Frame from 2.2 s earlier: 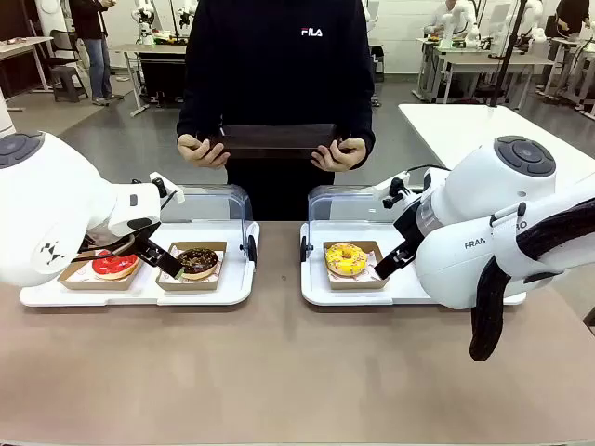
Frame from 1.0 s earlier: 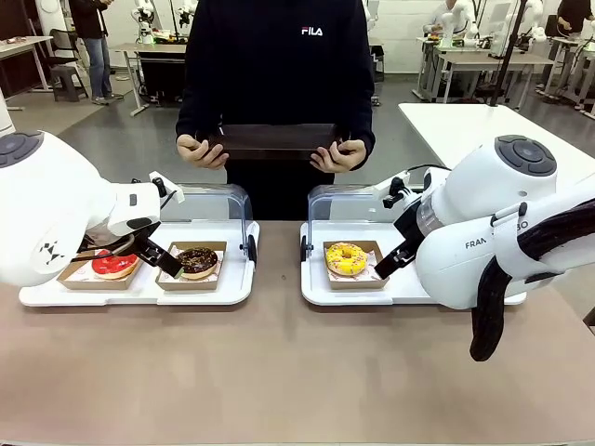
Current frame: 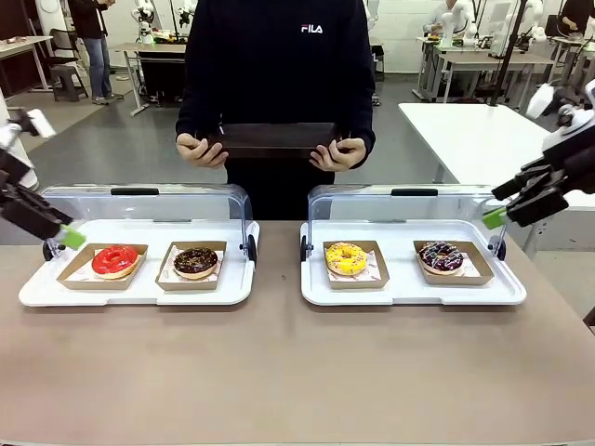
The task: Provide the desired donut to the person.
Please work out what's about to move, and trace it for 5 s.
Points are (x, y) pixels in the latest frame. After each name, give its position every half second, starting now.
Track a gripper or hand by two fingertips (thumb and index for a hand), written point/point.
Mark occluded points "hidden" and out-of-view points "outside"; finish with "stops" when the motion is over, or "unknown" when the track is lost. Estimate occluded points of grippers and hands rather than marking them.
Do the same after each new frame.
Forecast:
hand on the right: (338, 145)/(333, 141) (338, 143)/(332, 140) (336, 142)/(331, 139) (334, 143)/(330, 139) (333, 143)/(328, 139) (332, 143)/(326, 139) (330, 144)/(324, 140) (331, 143)/(326, 139) (387, 155)/(402, 158) (429, 168)/(457, 177) (434, 173)/(461, 185)
robot's left gripper: (92, 246)/(78, 228) (33, 234)/(27, 212) (6, 218)/outside (3, 215)/outside outside stops
robot's right gripper: (491, 201)/(481, 227) (518, 175)/(507, 196) (542, 167)/(530, 188) (547, 167)/(535, 188) (546, 162)/(535, 186) (547, 156)/(534, 181) stops

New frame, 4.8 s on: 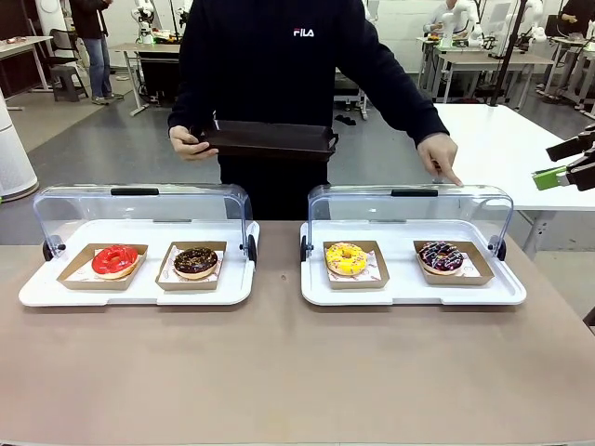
dark brown serving tray: (266, 139) (263, 138) (271, 138) (277, 138) stops
hand on the left: (197, 140)/(208, 144) (188, 136)/(199, 140) (199, 138)/(210, 142) (207, 138)/(217, 142) stops
robot's right gripper: (549, 157)/(536, 182) (549, 157)/(536, 182) (549, 157)/(536, 182) (549, 157)/(536, 182) (497, 201)/(494, 236) (475, 235)/(479, 272) (471, 258)/(479, 292) (480, 265)/(491, 297) (477, 276)/(480, 287) (480, 282)/(480, 282) (480, 283)/(480, 283)

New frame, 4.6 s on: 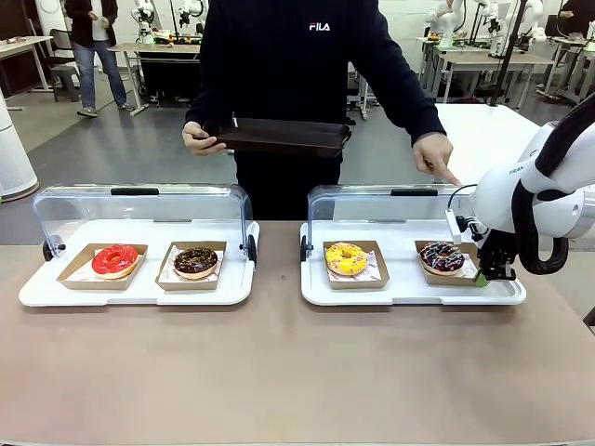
chocolate donut with colorful drizzle in a cardboard box: (452, 263) (457, 256) (463, 249) (467, 236) (471, 216) (474, 203) stops
dark brown serving tray: (279, 137) (278, 137) (277, 137) (277, 138) (278, 139) (278, 141) (277, 141) (276, 140) (276, 145) (276, 166) (274, 170)
hand on the left: (207, 136)/(216, 139) (206, 136)/(215, 139) (205, 136)/(214, 139) (205, 137)/(213, 140) (205, 139)/(213, 143) (205, 141)/(213, 145) (205, 139)/(212, 147) (207, 134)/(209, 145) (207, 134)/(203, 144) (184, 151)/(189, 167) (180, 155)/(187, 173)
hand on the right: (430, 172)/(460, 185) (429, 172)/(460, 185) (429, 173)/(459, 184) (412, 166)/(436, 178) (371, 147)/(379, 163) (344, 140)/(344, 155) (340, 147)/(343, 157) (343, 144)/(345, 153) (354, 140)/(352, 151) (368, 159)/(365, 174) (367, 161)/(365, 175)
robot's right gripper: (479, 280)/(481, 286) (480, 282)/(480, 283) (493, 273)/(493, 273) (515, 252)/(516, 253) (529, 224)/(529, 225) stops

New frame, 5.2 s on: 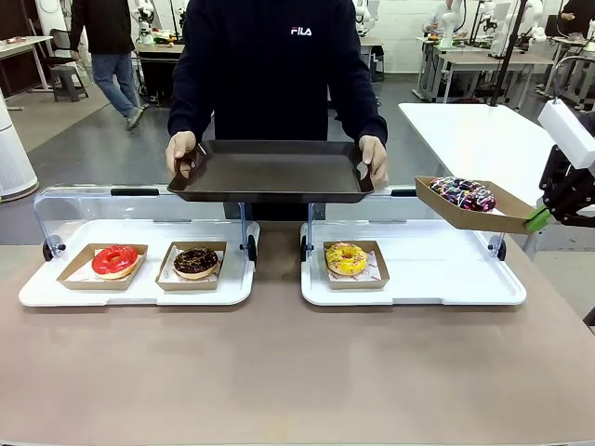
chocolate donut with colorful drizzle in a cardboard box: (474, 203) (474, 203) (423, 168) (371, 133) (321, 133) (305, 146) (310, 159) (310, 164) (311, 164) (312, 161) (312, 155)
dark brown serving tray: (274, 171) (271, 170) (271, 171) (271, 172) (271, 172) (271, 172) (271, 172) (271, 172) (271, 170) (272, 166) (273, 158)
hand on the left: (178, 155)/(187, 174) (176, 155)/(185, 173) (176, 156)/(190, 169) (176, 157)/(195, 165) (176, 157)/(197, 164) (176, 157)/(198, 164) (176, 157)/(198, 164) (176, 157)/(198, 164) (177, 155)/(198, 161) (179, 151)/(199, 157) (182, 143)/(201, 148)
hand on the right: (366, 162)/(365, 176) (363, 160)/(362, 173) (363, 160)/(361, 172) (363, 160)/(360, 171) (363, 160)/(360, 171) (363, 160)/(360, 171) (363, 160)/(360, 171) (363, 160)/(360, 171) (363, 157)/(361, 170) (363, 152)/(362, 168) (362, 145)/(364, 164)
robot's right gripper: (530, 226)/(530, 226) (530, 226)/(530, 226) (521, 214)/(522, 214) (424, 152)/(424, 152) (340, 133)/(340, 133) (331, 165)/(331, 166) (335, 171)/(335, 171) (332, 156)/(333, 181) (330, 151)/(331, 178) (333, 145)/(336, 179) (333, 145)/(336, 179)

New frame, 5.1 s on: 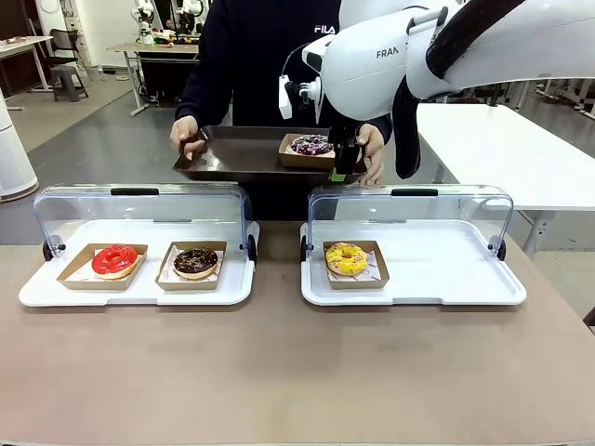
dark brown serving tray: (273, 154) (279, 151) (281, 149) (280, 149) (279, 149) (277, 149) (276, 148) (275, 148) (276, 148) (279, 148) (286, 148)
hand on the left: (183, 138)/(203, 143) (197, 136)/(209, 143) (206, 140)/(207, 150) (211, 146)/(212, 147) (214, 149)/(218, 143) (213, 151)/(218, 143) (212, 151)/(217, 143) (213, 150)/(217, 142) (213, 150)/(218, 142) (215, 148)/(219, 143) (155, 154)/(142, 165)
hand on the right: (361, 142)/(364, 162) (360, 142)/(359, 159) (358, 141)/(355, 157) (355, 143)/(353, 157) (350, 147)/(352, 157) (343, 149)/(350, 157) (342, 149)/(348, 157) (341, 151)/(348, 157) (341, 153)/(348, 158) (342, 152)/(352, 158) (348, 151)/(359, 156)
robot's right gripper: (333, 145)/(336, 179) (333, 145)/(336, 179) (333, 145)/(336, 179) (333, 145)/(336, 179) (338, 142)/(340, 176) (422, 130)/(426, 162) (485, 160)/(485, 189) (502, 162)/(503, 188) stops

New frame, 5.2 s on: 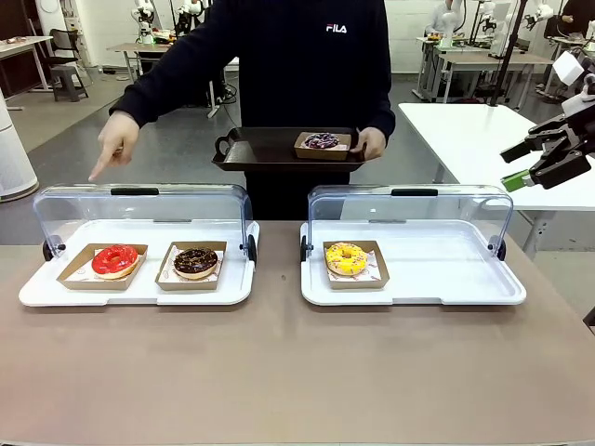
chocolate donut with colorful drizzle in a cardboard box: (323, 146) (342, 145) (328, 145) (313, 144) (307, 144) stops
dark brown serving tray: (290, 149) (311, 150) (296, 149) (281, 148) (275, 148) stops
hand on the right: (351, 151)/(363, 156) (371, 149)/(383, 154) (357, 148)/(369, 154) (343, 148)/(354, 153) (336, 147)/(348, 154) stops
robot's left gripper: outside outside outside outside (6, 240)/(5, 212) (21, 289)/(28, 256) (44, 294)/(58, 261) (48, 295)/(65, 261) (62, 290)/(76, 257) (69, 288)/(82, 255) (66, 289)/(77, 266)

